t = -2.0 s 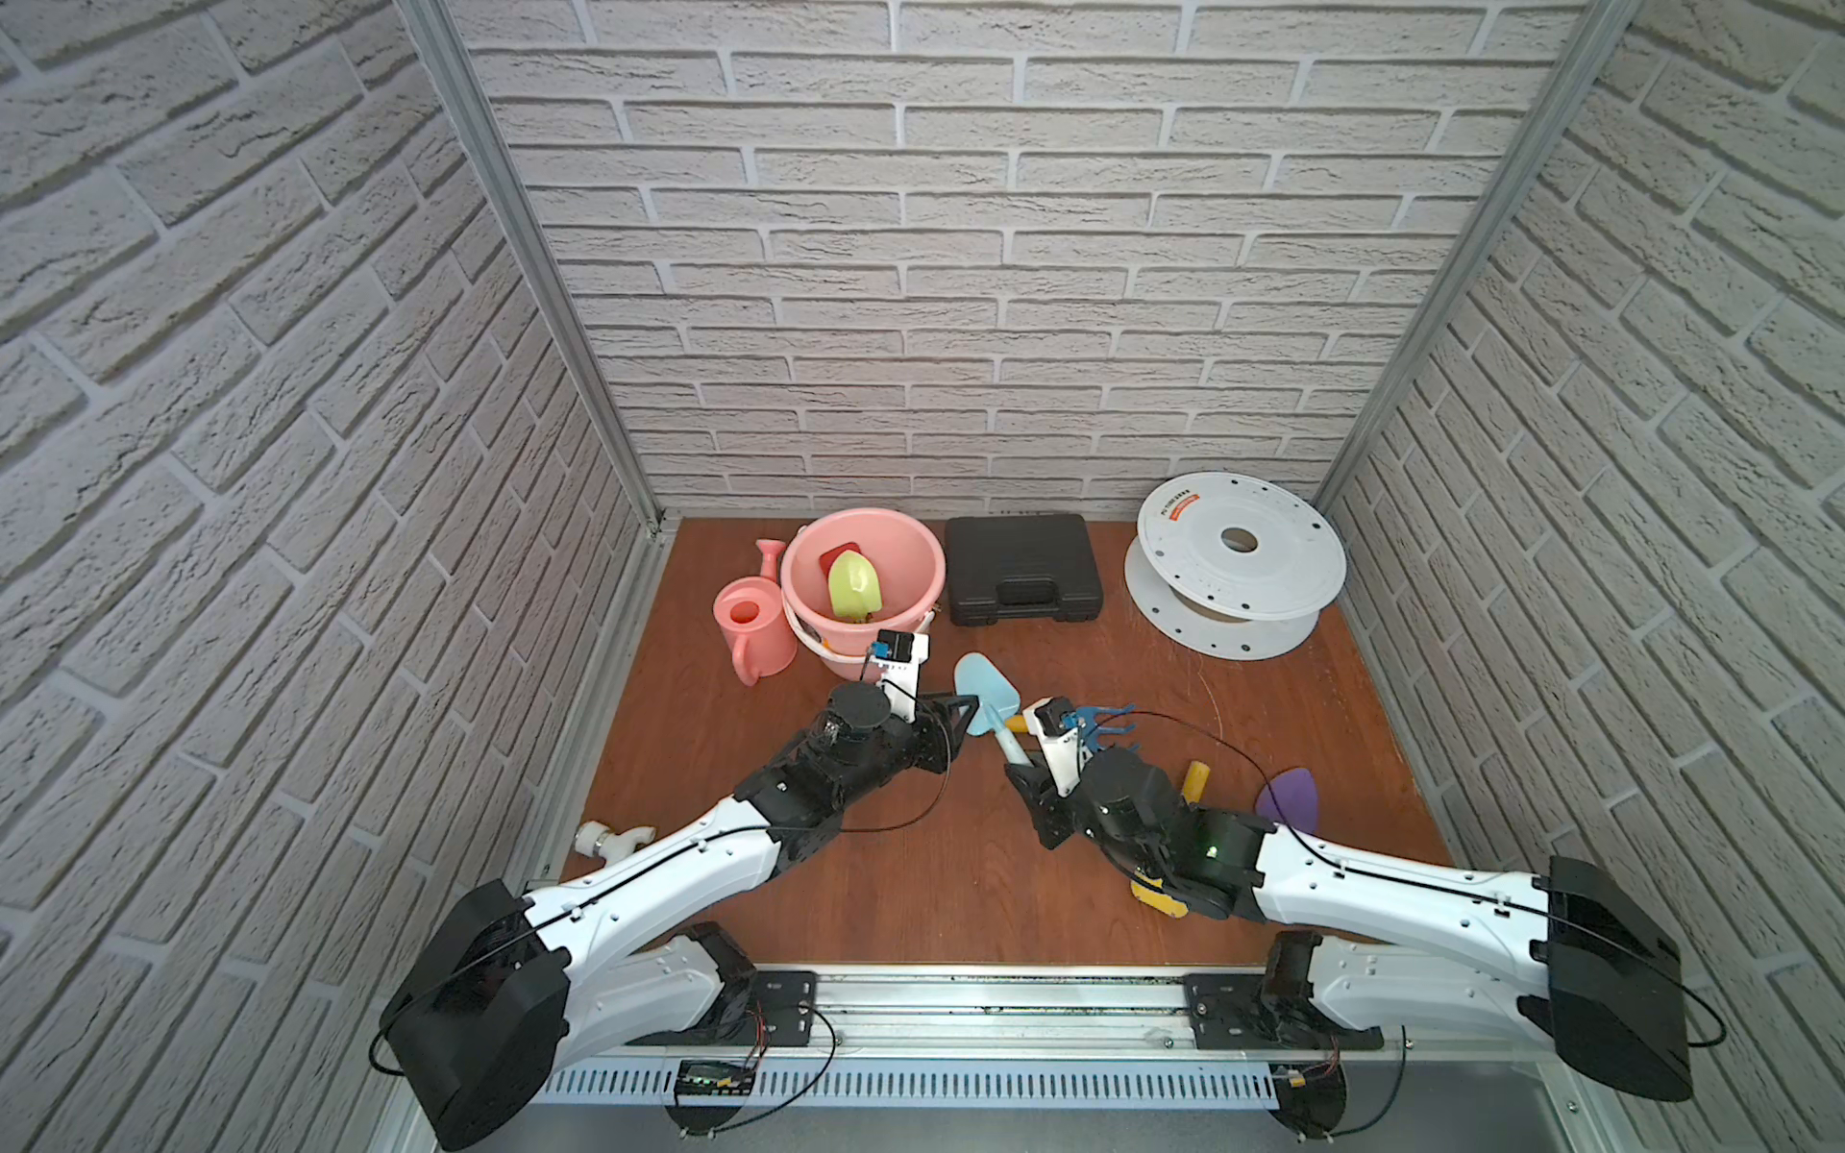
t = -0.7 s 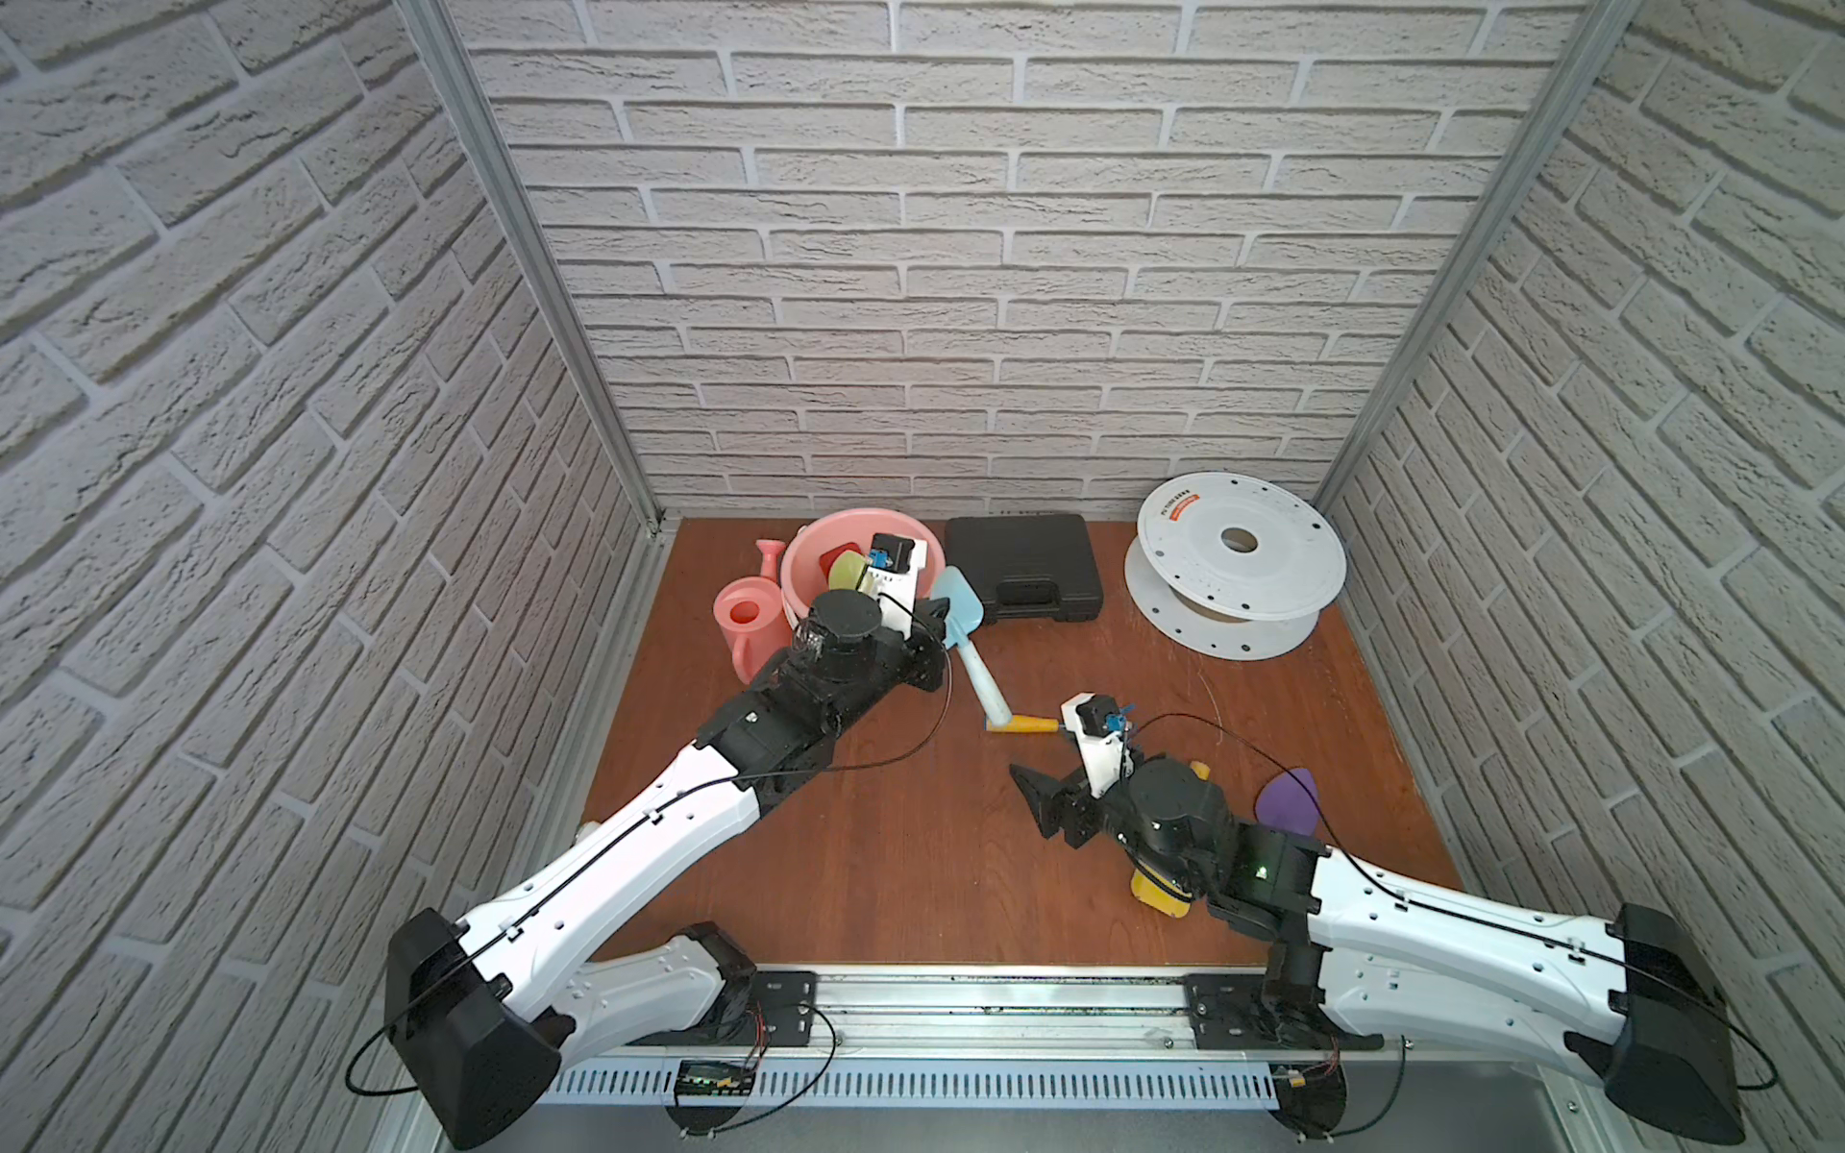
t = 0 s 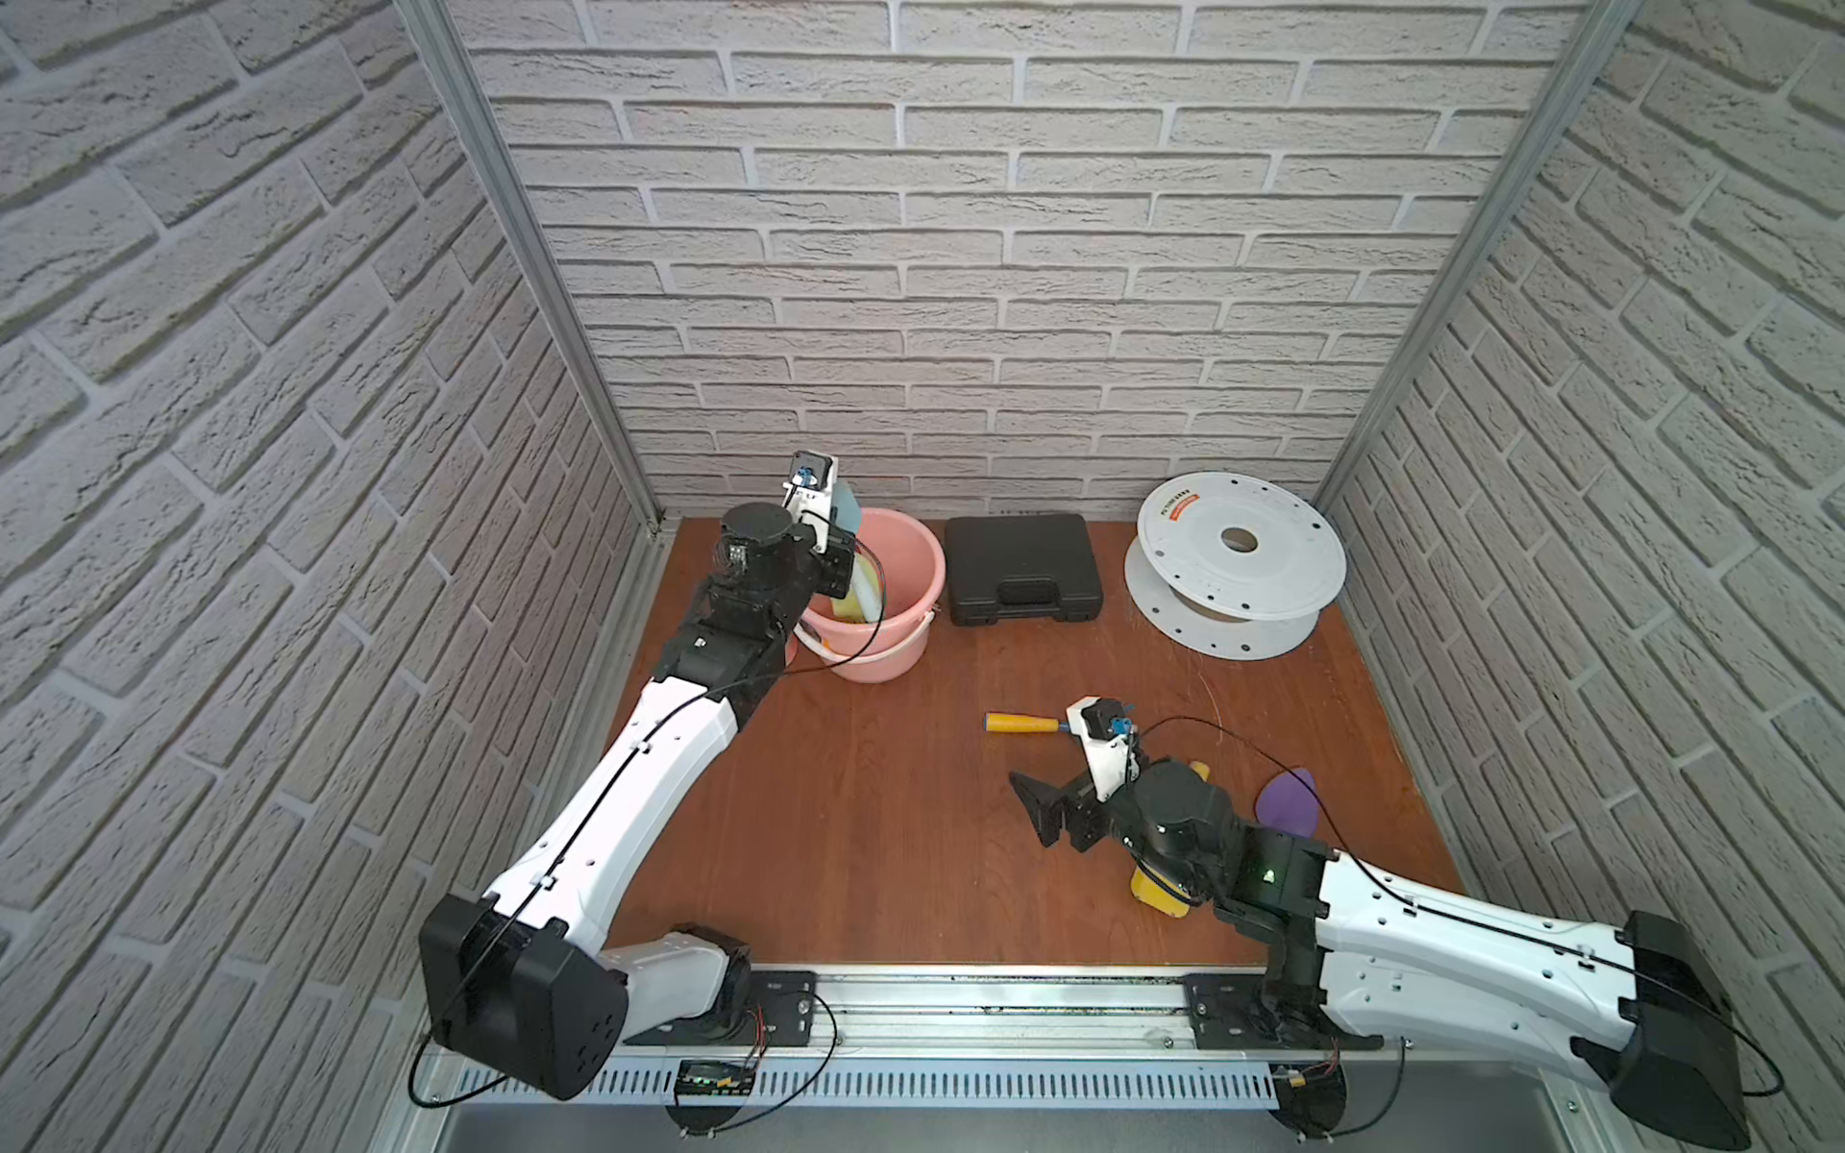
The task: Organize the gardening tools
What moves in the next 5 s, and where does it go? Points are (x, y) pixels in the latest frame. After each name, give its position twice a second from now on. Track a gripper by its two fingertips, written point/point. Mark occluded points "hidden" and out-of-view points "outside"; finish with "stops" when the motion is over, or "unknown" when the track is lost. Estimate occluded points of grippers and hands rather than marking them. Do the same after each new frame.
light blue trowel: (856, 545) (871, 543) (879, 551) (879, 572) (879, 585) hidden (873, 576) stops
robot's left gripper: (830, 511)/(833, 512) (845, 477)/(848, 478) (878, 529)/(880, 530) (850, 523)/(894, 552) (875, 500)/(934, 525) (938, 627)/(1006, 653) (892, 642)/(967, 662) (885, 647)/(962, 668) (872, 647)/(950, 666) stops
robot's right gripper: (1011, 777)/(1072, 736) (1009, 777)/(1070, 737) (1006, 780)/(1067, 740) (1004, 780)/(1065, 741) (1010, 774)/(1074, 740) (1023, 759)/(1093, 742) (985, 727)/(1055, 740) (1005, 720)/(1067, 749) (1008, 712)/(1066, 744) (1003, 684)/(1058, 723) (1021, 702)/(1052, 721)

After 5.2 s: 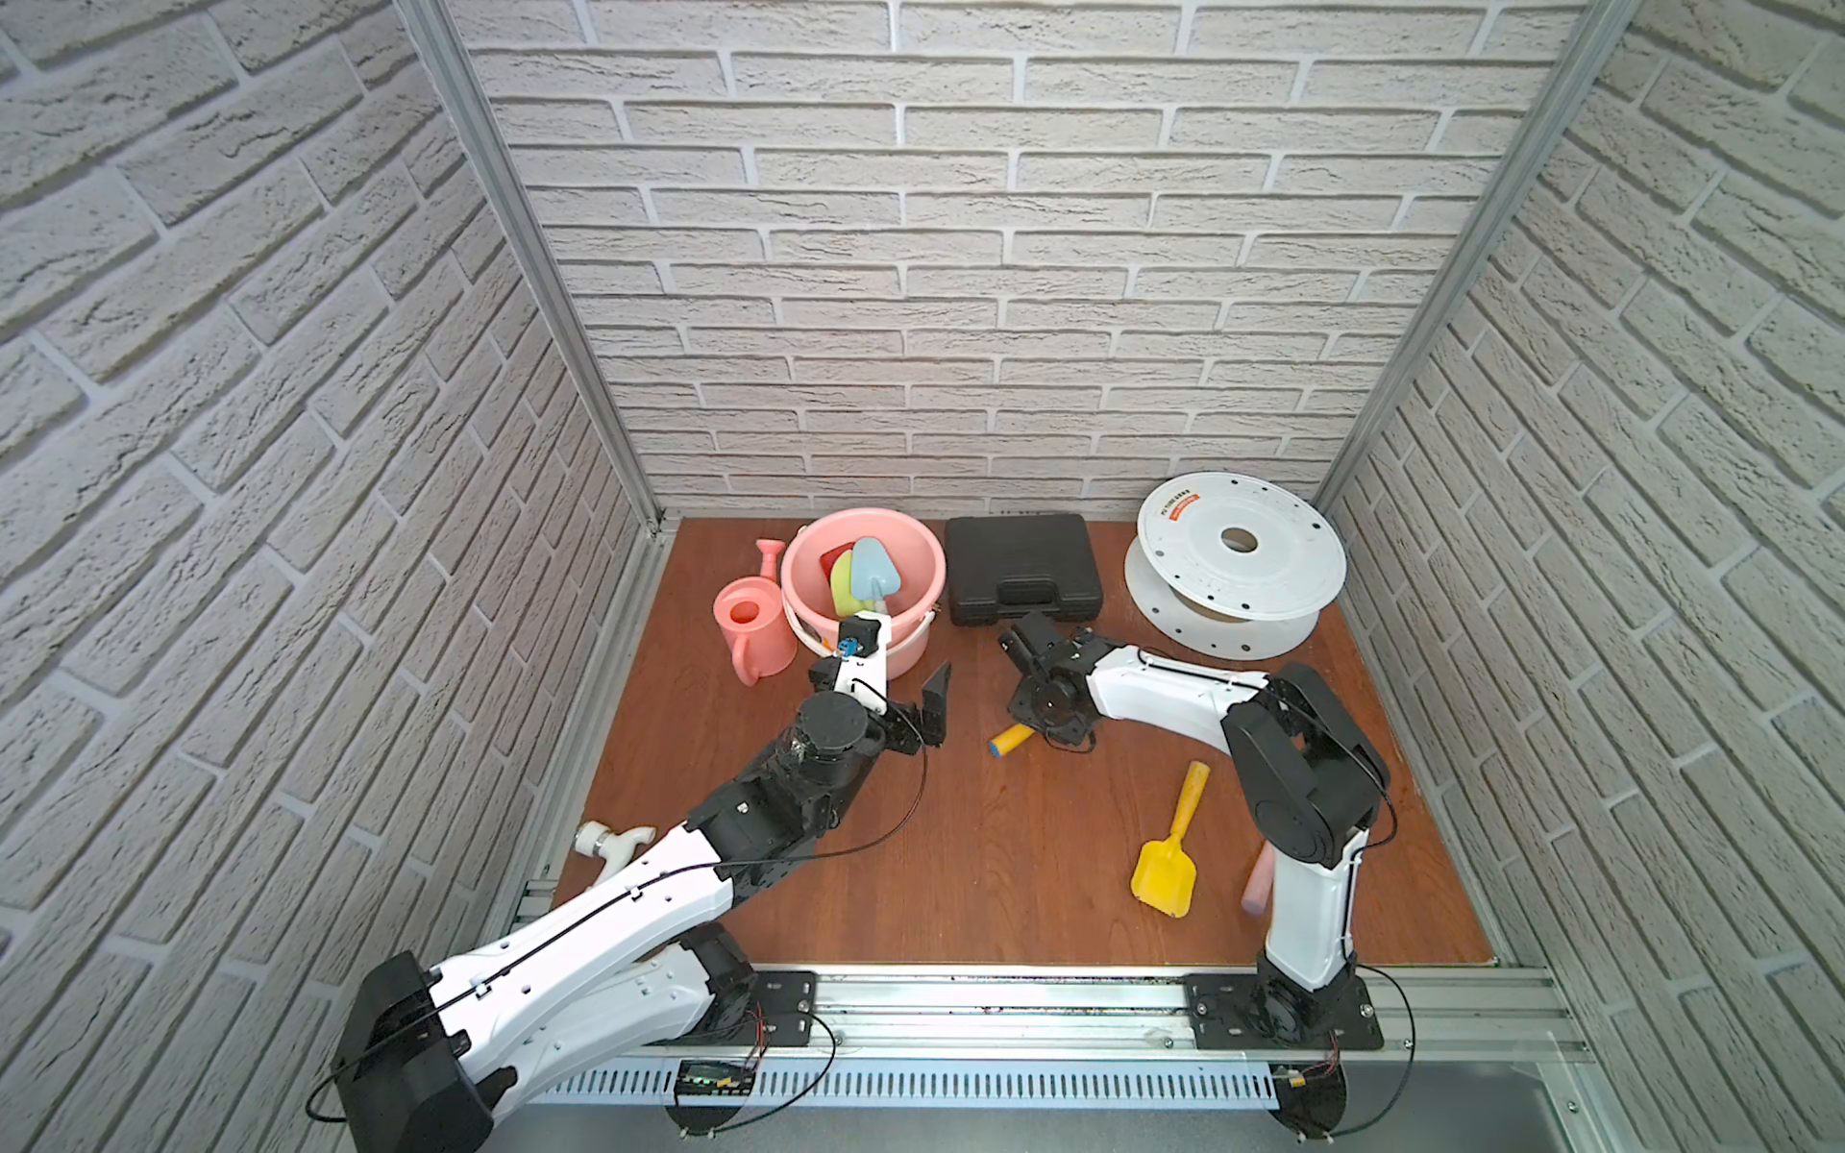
blue hand fork with yellow handle: (1044, 724) (1044, 735) (1044, 713) (1035, 683) (1040, 669) (1031, 670) (1032, 672) (1041, 672) (977, 617) (905, 565) (864, 540)
robot's left gripper: (870, 648)/(948, 666) (874, 651)/(952, 670) (878, 654)/(955, 673) (913, 674)/(980, 693) (955, 661)/(983, 668) (981, 642)/(997, 645) (994, 637)/(1001, 639) (1011, 630)/(1013, 631) (951, 574)/(954, 574) (858, 491)/(861, 492) (851, 504)/(854, 505)
robot's right gripper: (1029, 713)/(1051, 724) (1023, 753)/(1056, 759) (1037, 771)/(1055, 773) (1038, 757)/(1057, 753) (1045, 742)/(1064, 737) (1033, 747)/(1052, 741) (1034, 749)/(1053, 742) (1035, 746)/(1059, 738) (1020, 742)/(1091, 720) (1015, 751)/(1083, 726) (986, 781)/(1048, 746)

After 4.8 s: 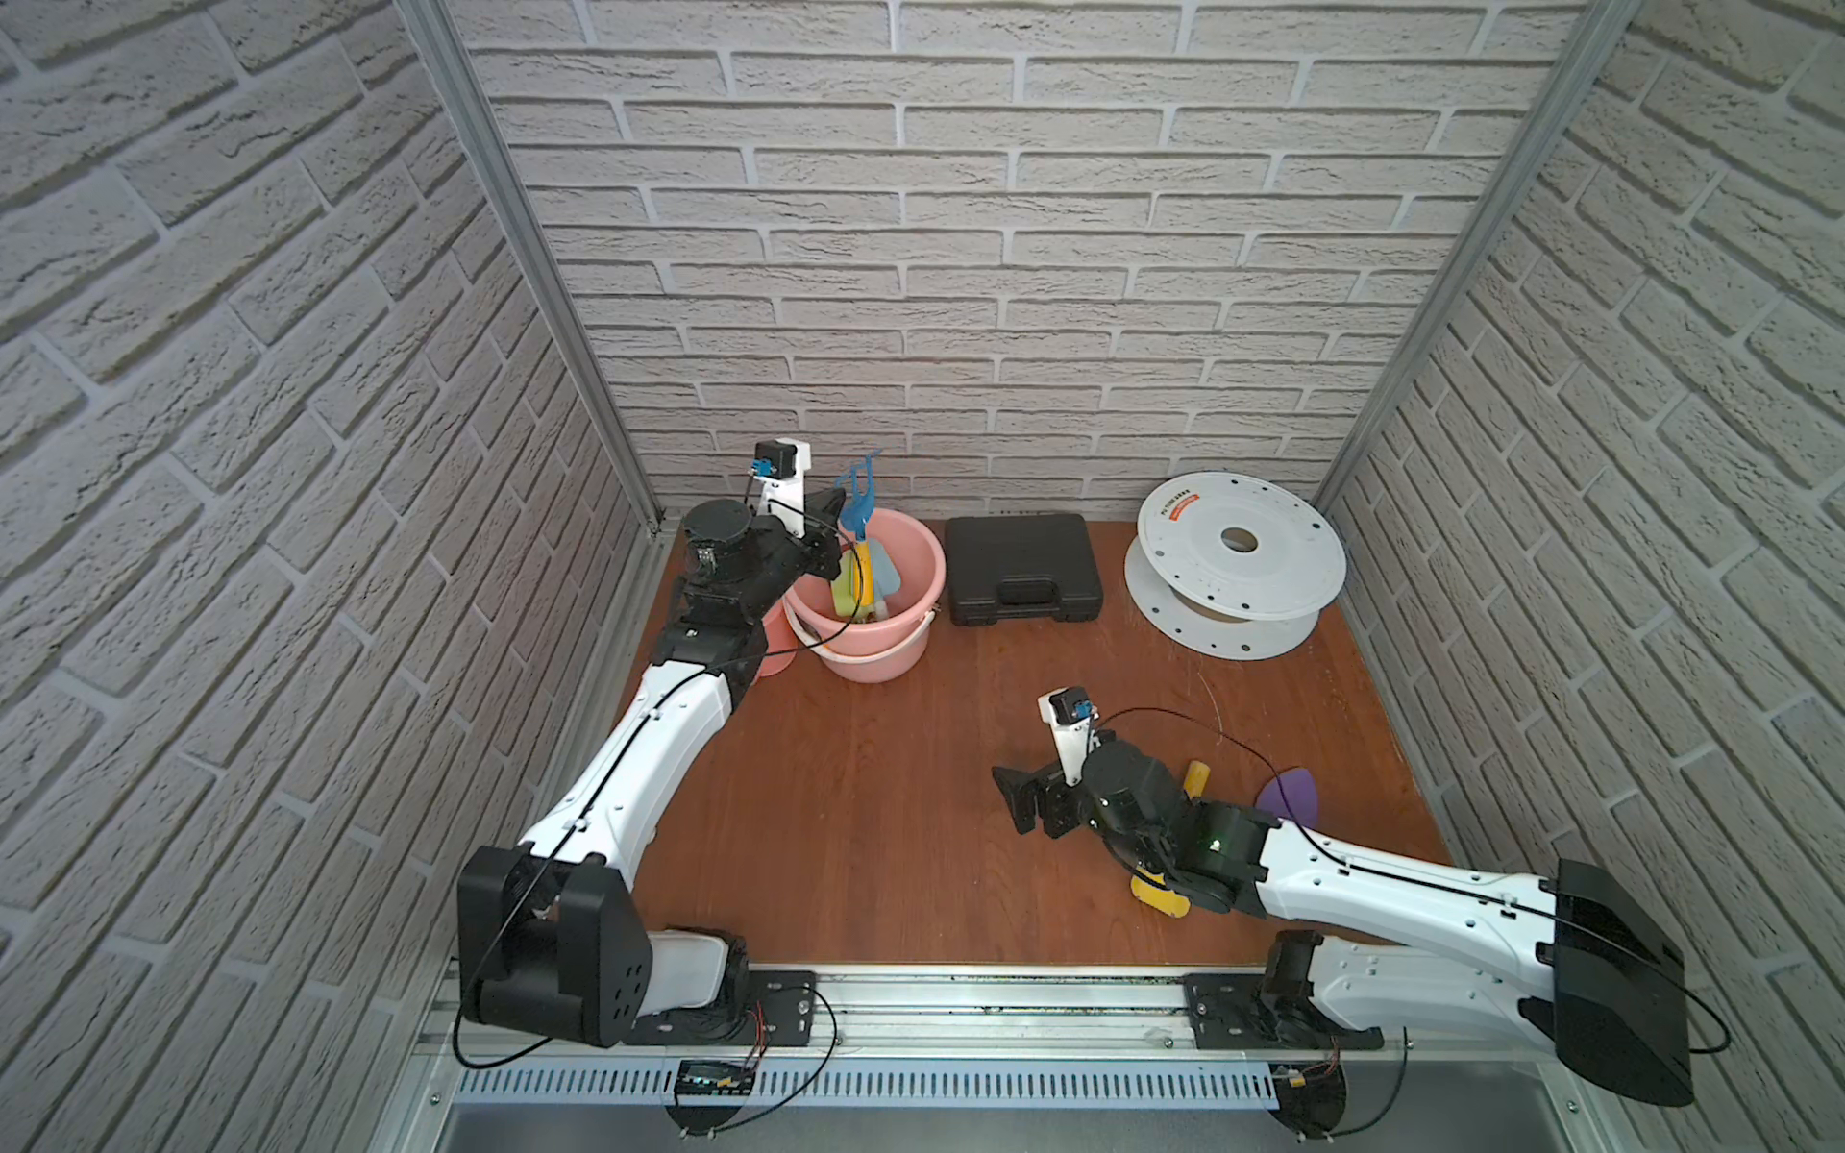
blue hand fork with yellow handle: (862, 533) (867, 550) (872, 567) stops
yellow shovel: (1170, 845) (1170, 845) (1170, 845) (1170, 845) (1168, 842) (1163, 834) (1158, 827) (1135, 828) (1108, 832) (1103, 822) (1083, 799)
robot's left gripper: (841, 493)/(844, 494) (864, 528)/(868, 529) (817, 512)/(877, 527) (866, 542)/(935, 563) (947, 668)/(1011, 705) (955, 676)/(1018, 716) (955, 675)/(1018, 715) (956, 675)/(1018, 716) (945, 667)/(1010, 706) (947, 672)/(1011, 713) (921, 668)/(990, 699)
robot's right gripper: (993, 772)/(1057, 740) (985, 783)/(1047, 748) (986, 781)/(1047, 746) (1016, 753)/(1087, 732) (1097, 769)/(1175, 768) (1174, 847)/(1253, 870) (1120, 867)/(1196, 885) (1010, 820)/(1082, 822) (1019, 803)/(1090, 788) (1061, 835)/(1124, 825) (1095, 875)/(1104, 874)

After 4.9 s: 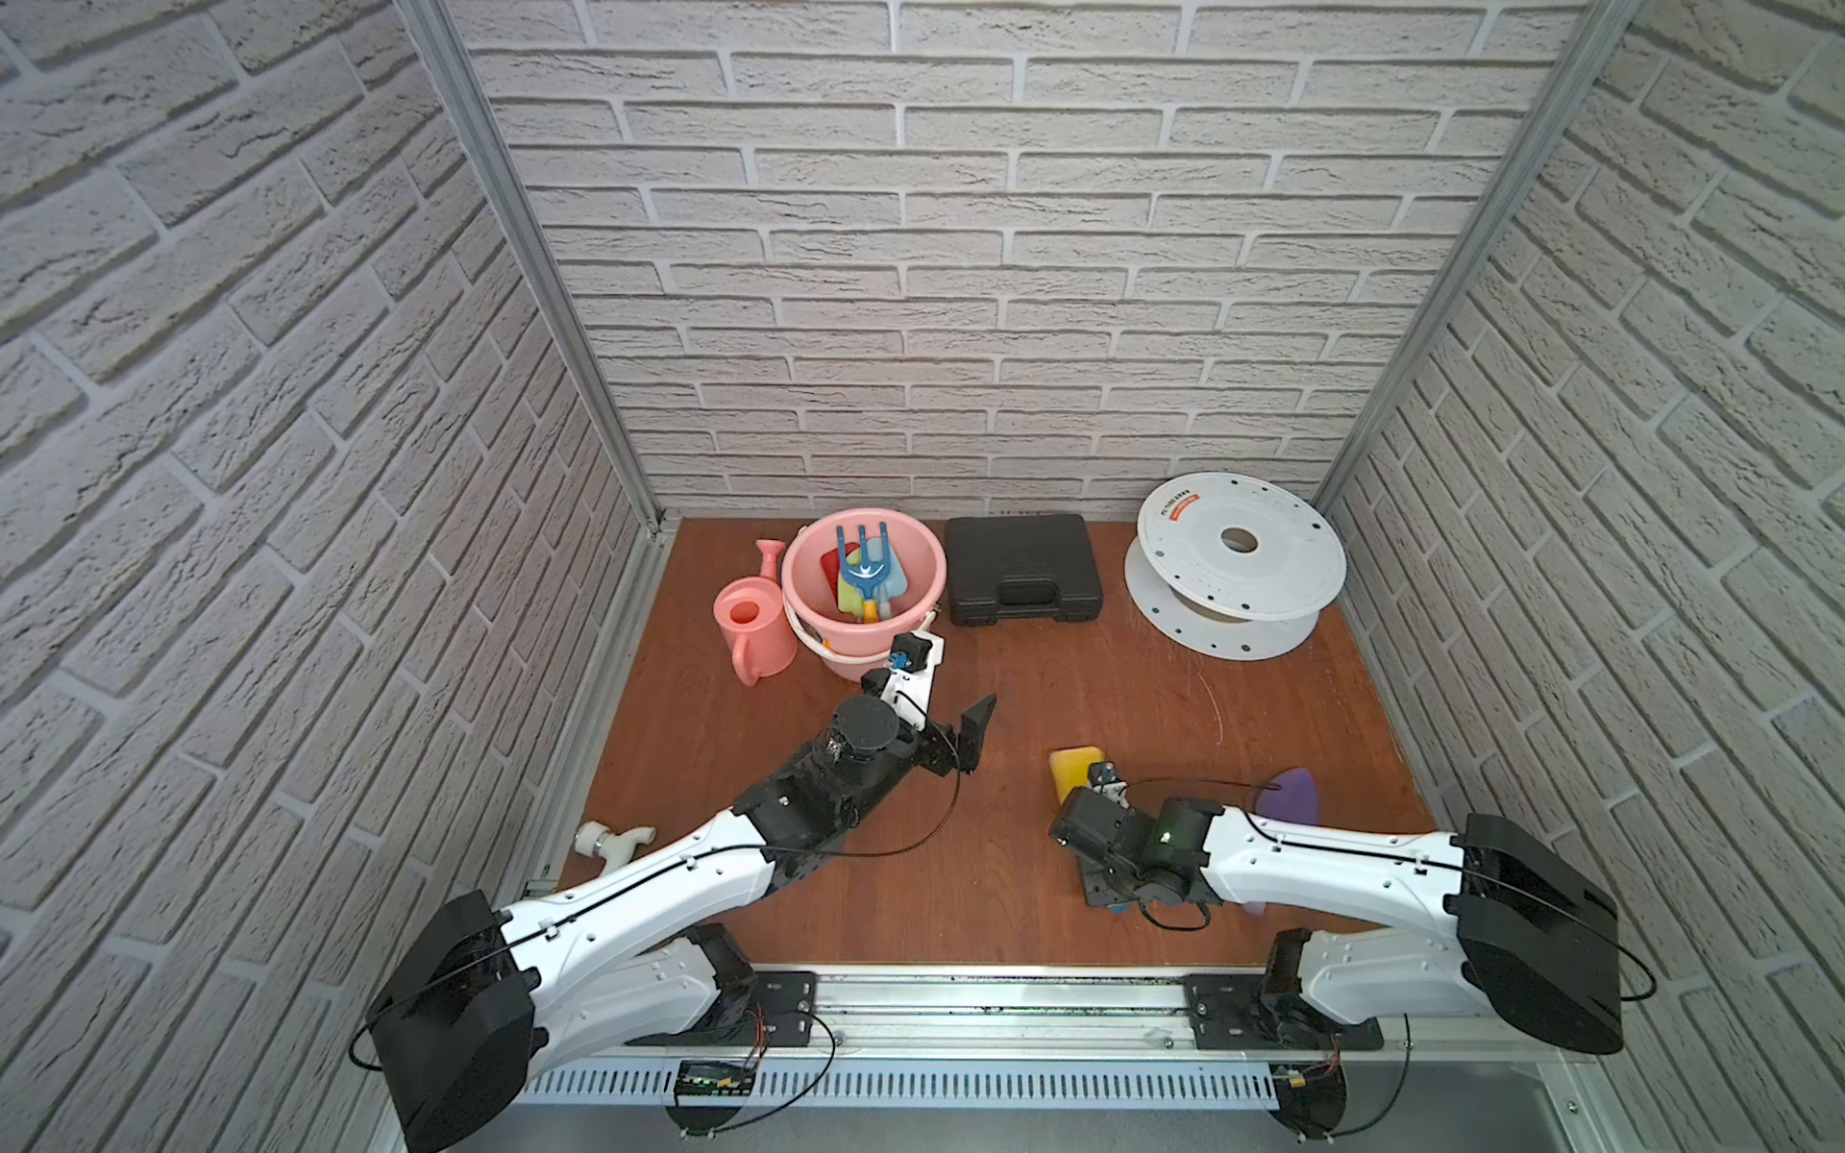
yellow shovel: (1090, 810) (1055, 756) (1023, 721) (1014, 711) (1018, 709) (1000, 703) (934, 562) (881, 536) (887, 549) (891, 560) (891, 569)
robot's left gripper: (924, 668)/(993, 699) (935, 683)/(989, 707) (958, 703)/(994, 716) (960, 681)/(983, 687) (988, 669)/(991, 669) (975, 653)/(978, 654) (903, 523)/(906, 524) (845, 474)/(848, 475) (865, 516)/(868, 517) (836, 518)/(876, 526) (831, 517)/(900, 524)
robot's right gripper: (1094, 873)/(1114, 869) (1074, 846)/(1093, 841) (1022, 782)/(1040, 775) (1018, 779)/(1036, 771) (1018, 773)/(1036, 765) (1006, 781)/(1072, 754) (1014, 776)/(1085, 749) (1000, 795)/(1065, 760) stops

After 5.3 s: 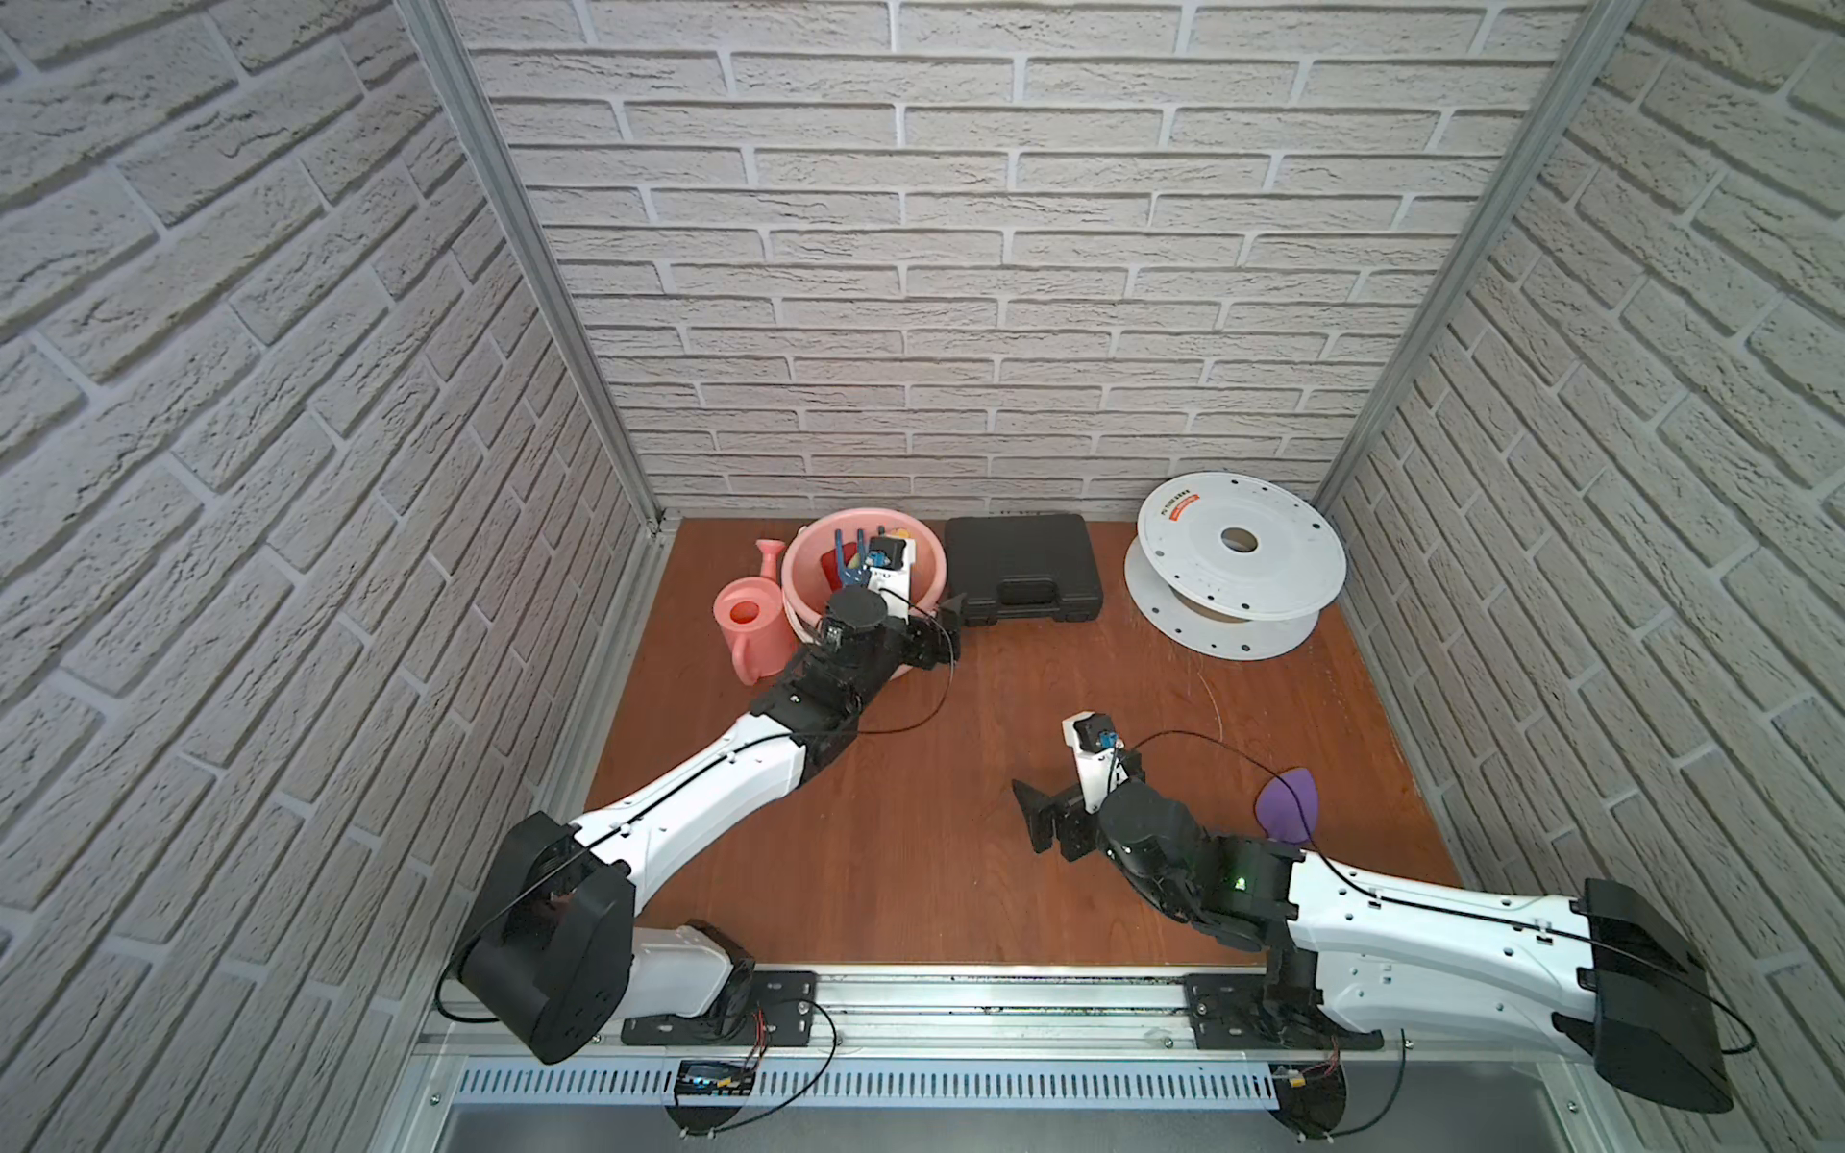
purple trowel with pink handle: (1277, 836) (1277, 836) (1277, 836) (1277, 836) (1243, 802) (1191, 767) (1112, 732) (1050, 704) (1051, 705) (1022, 667) (922, 533)
robot's left gripper: (892, 582)/(962, 597) (955, 677)/(1022, 709) (966, 686)/(1032, 720) (964, 687)/(1030, 719) (960, 684)/(1027, 715) (942, 677)/(1006, 698) (983, 682)/(1023, 692) (983, 682)/(1019, 692) (1005, 679)/(1029, 687) (1017, 666)/(1019, 666) (895, 497)/(898, 498)
robot's right gripper: (1014, 785)/(1081, 753) (1053, 775)/(1127, 756) (1171, 792)/(1254, 811) (1221, 838)/(1292, 884) (1220, 851)/(1232, 858) (1147, 800)/(1167, 803) (1055, 792)/(1072, 784) (1053, 774)/(1071, 767) (1051, 782)/(1069, 774) (1032, 773)/(1095, 744) (1021, 756)/(1091, 718)

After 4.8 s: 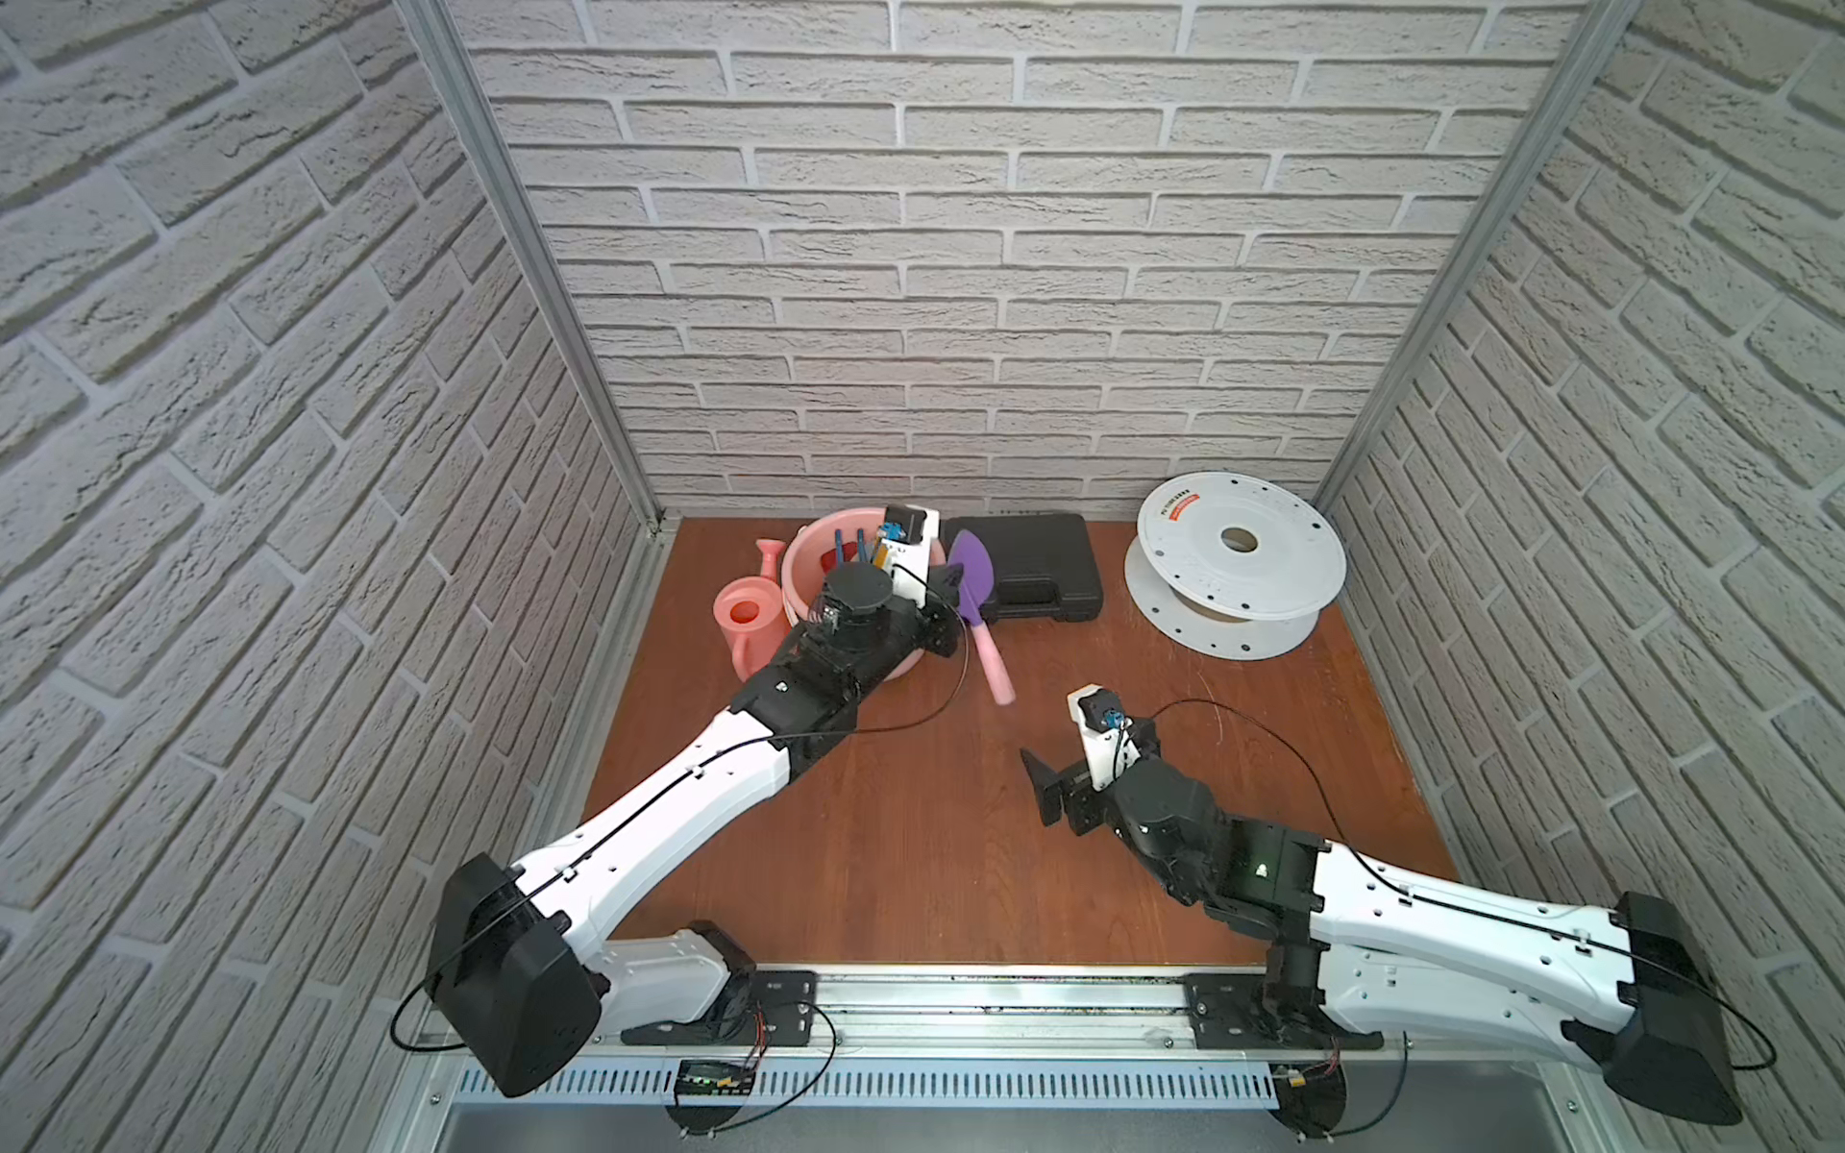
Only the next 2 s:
purple trowel with pink handle: (977, 608) (884, 538) (852, 559) stops
robot's left gripper: (958, 571)/(960, 571) (840, 473)/(843, 473) (823, 520)/(874, 538) (768, 554)/(841, 567) (716, 656)/(788, 660)
robot's right gripper: (1023, 753)/(1094, 716) (1024, 760)/(1094, 722) (1024, 755)/(1095, 719) (1112, 688)/(1191, 681) (1179, 664)/(1254, 665)

